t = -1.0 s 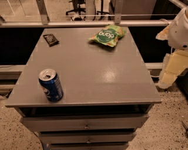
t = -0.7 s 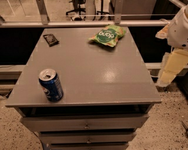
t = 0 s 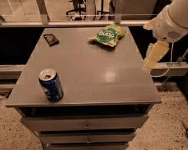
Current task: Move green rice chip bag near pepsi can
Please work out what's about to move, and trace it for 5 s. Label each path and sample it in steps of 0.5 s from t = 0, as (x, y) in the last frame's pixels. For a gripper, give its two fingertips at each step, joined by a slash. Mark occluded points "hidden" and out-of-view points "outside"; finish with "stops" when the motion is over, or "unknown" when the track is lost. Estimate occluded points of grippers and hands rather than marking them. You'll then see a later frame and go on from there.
green rice chip bag: (108, 35) (108, 35) (108, 35) (108, 35) (108, 35) (108, 35) (106, 35) (104, 34) (101, 33) (99, 33) (99, 38)
robot gripper: (146, 70)/(144, 27) (134, 60)/(137, 20) (129, 58)/(136, 20) (118, 55)/(127, 23) (107, 51)/(118, 25) (100, 47)/(111, 28) (101, 43)/(107, 33) (102, 39)/(104, 35) (102, 34)/(103, 32) (100, 33)/(101, 31) (101, 38)/(102, 36)

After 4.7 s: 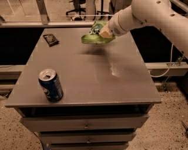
green rice chip bag: (98, 33) (99, 40) (96, 48) (91, 56) (86, 65) (84, 68) (81, 70) (79, 71) (77, 72) (77, 75) (78, 75)
robot gripper: (99, 34)/(100, 32) (101, 40)/(102, 37) (100, 47)/(100, 44) (96, 55)/(97, 52) (93, 63)/(93, 59) (90, 67)/(90, 62) (88, 70)/(88, 65) (85, 71)/(85, 67) (83, 72)/(83, 68) (87, 77)/(82, 64) (99, 88)/(80, 50)

